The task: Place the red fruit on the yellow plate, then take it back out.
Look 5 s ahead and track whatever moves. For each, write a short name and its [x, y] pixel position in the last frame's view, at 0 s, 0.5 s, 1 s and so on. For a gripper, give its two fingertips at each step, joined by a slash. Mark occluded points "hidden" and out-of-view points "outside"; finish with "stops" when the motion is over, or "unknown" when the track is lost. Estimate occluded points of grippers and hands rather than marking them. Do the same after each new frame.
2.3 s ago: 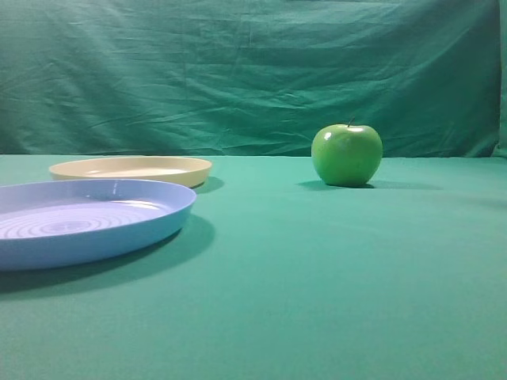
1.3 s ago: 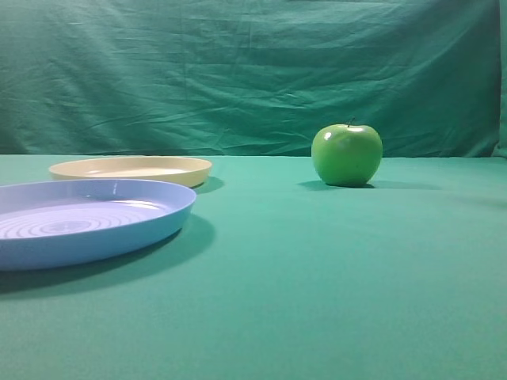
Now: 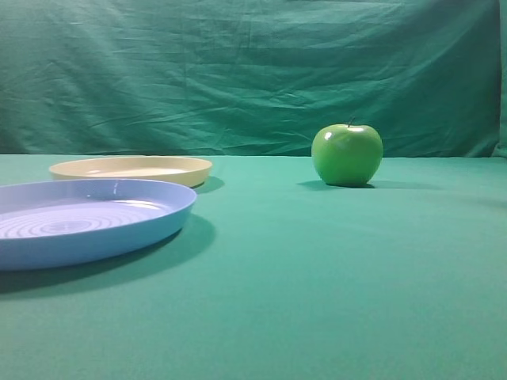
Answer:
red fruit: hidden hidden hidden hidden hidden [468, 87] [310, 45] [190, 86] [144, 154] [134, 159] [133, 159]
black robot gripper: outside outside outside outside outside [457, 92]/[483, 87] [294, 46]/[324, 43] [174, 87]/[204, 84] [127, 163]/[161, 154] [106, 120]/[171, 121] outside

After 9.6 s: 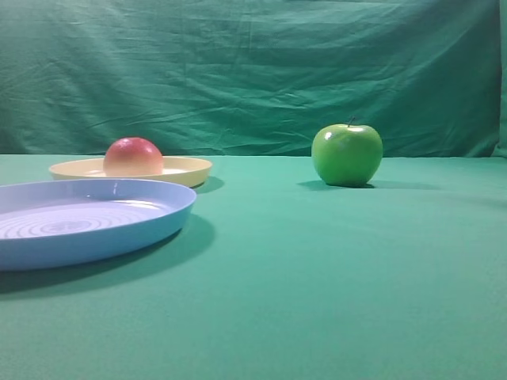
red fruit: [133, 159] [133, 159] [133, 159] [133, 159] [133, 159] [133, 159] [133, 159] [135, 158] [173, 49] hidden hidden
black robot gripper: outside outside outside outside [223, 31]/[236, 36] [129, 94]/[159, 96] [97, 136]/[157, 132] [113, 158]/[155, 150] [158, 48]/[191, 44] outside outside

